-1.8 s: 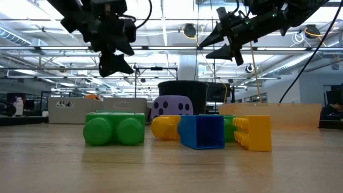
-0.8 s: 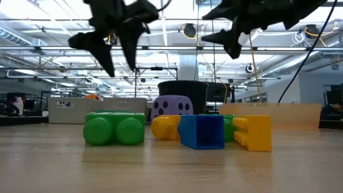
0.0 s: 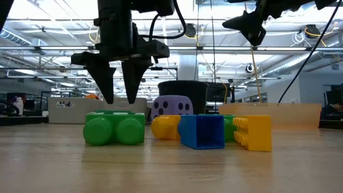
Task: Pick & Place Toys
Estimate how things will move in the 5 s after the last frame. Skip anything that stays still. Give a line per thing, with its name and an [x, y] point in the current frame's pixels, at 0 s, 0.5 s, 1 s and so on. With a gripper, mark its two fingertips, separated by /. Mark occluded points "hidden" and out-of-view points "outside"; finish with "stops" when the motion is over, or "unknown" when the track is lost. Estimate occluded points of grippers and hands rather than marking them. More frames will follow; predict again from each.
small blue toy block: hidden hidden hidden hidden hidden hidden hidden [115, 100] [115, 64] [117, 65] [118, 75]
robot's left gripper: [107, 103]/[128, 104] [107, 113]/[128, 114] [104, 121]/[125, 124] [106, 123]/[126, 126] [109, 123]/[124, 125] [110, 123]/[124, 125] [106, 123]/[118, 125] [108, 97]/[119, 97] [109, 61]/[119, 59] [116, 59]/[125, 56] [115, 62]/[119, 61]
robot's right gripper: [228, 3]/[224, 26] [228, 3]/[223, 26] [228, 4]/[224, 26] [229, 4]/[224, 27] [229, 4]/[224, 27] [229, 4]/[224, 26] [229, 4]/[224, 26] [229, 4]/[224, 26] [228, 3]/[223, 25] [220, 5]/[218, 26] [213, 16]/[213, 34]

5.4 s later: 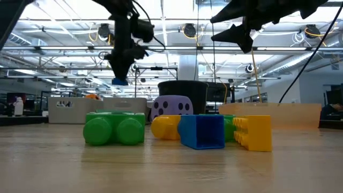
small blue toy block: [120, 81] [126, 99] [129, 104] [127, 107] hidden hidden hidden hidden hidden hidden hidden
robot's left gripper: [118, 80]/[122, 80] [125, 97]/[129, 98] [131, 101]/[135, 102] [127, 108]/[131, 108] [124, 108]/[131, 108] [120, 100]/[129, 99] [158, 34]/[166, 24] outside outside [146, 12]/outside [141, 21]/[145, 3]
robot's right gripper: [210, 23]/[212, 39] [208, 31]/[211, 45] [208, 32]/[211, 46] [208, 32]/[211, 46] [208, 32]/[211, 46] [208, 32]/[211, 46] [210, 28]/[212, 44] [228, 11]/[224, 33] [216, 18]/[215, 38] [184, 16]/[186, 37] [195, 53]/[194, 63]

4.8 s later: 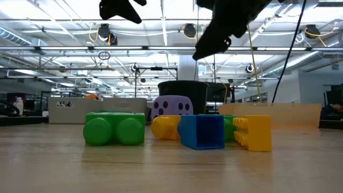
pale wooden block: hidden hidden hidden hidden hidden [188, 107] [184, 72] [180, 31] [179, 30] [179, 29] [178, 27]
robot's left gripper: [142, 23]/[146, 6] [139, 18]/outside [137, 14]/outside [136, 15]/outside [135, 16]/outside [135, 16]/outside [139, 21]/[148, 4] [160, 26]/[170, 10] [167, 33]/[177, 17] [170, 33]/[178, 20] [173, 30]/[177, 24]
robot's right gripper: [197, 50]/[195, 59] [194, 63]/[194, 74] [196, 110]/[194, 113] [193, 125]/[194, 123] [204, 135]/[204, 131] [200, 129]/[202, 127] [181, 45]/[186, 59] [184, 32]/[189, 45] [181, 30]/[187, 41] stops

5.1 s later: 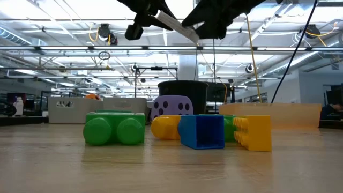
pale wooden block: [177, 27] [184, 10] hidden hidden hidden hidden hidden hidden hidden hidden hidden
robot's left gripper: [173, 29]/[177, 23] [179, 10]/[180, 2] outside outside outside outside outside outside outside outside outside
robot's right gripper: [183, 24]/[188, 37] outside/[192, 15] outside outside outside outside outside outside outside outside outside

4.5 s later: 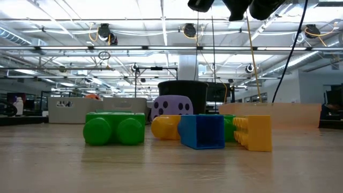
robot's left gripper: outside outside outside outside outside outside outside outside outside [173, 0]/outside outside
robot's right gripper: outside outside outside outside outside outside outside outside outside/[176, 7] [180, 9]/[183, 17] [180, 10]/[182, 16]

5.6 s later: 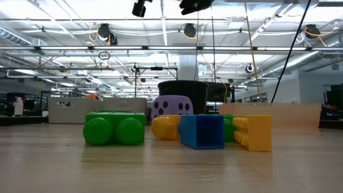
pale wooden block: hidden [188, 10] [192, 16] [192, 15] [195, 15] [208, 29] [221, 42] [233, 58] [237, 80] [241, 96] hidden
robot's left gripper: outside [182, 10]/[184, 5] [184, 13]/[186, 8] [184, 13]/[187, 7] [185, 10]/[187, 3] [182, 9]/outside outside outside [142, 3]/outside stops
robot's right gripper: [181, 8]/[183, 15] [184, 8]/[185, 12] [190, 18]/[191, 19] [190, 19]/[192, 20] [192, 17]/[195, 17] [197, 27]/[202, 26] [212, 41]/[221, 41] [224, 61]/[239, 62] [227, 84]/[243, 84] [232, 98]/[249, 97] [230, 104]/[247, 105]

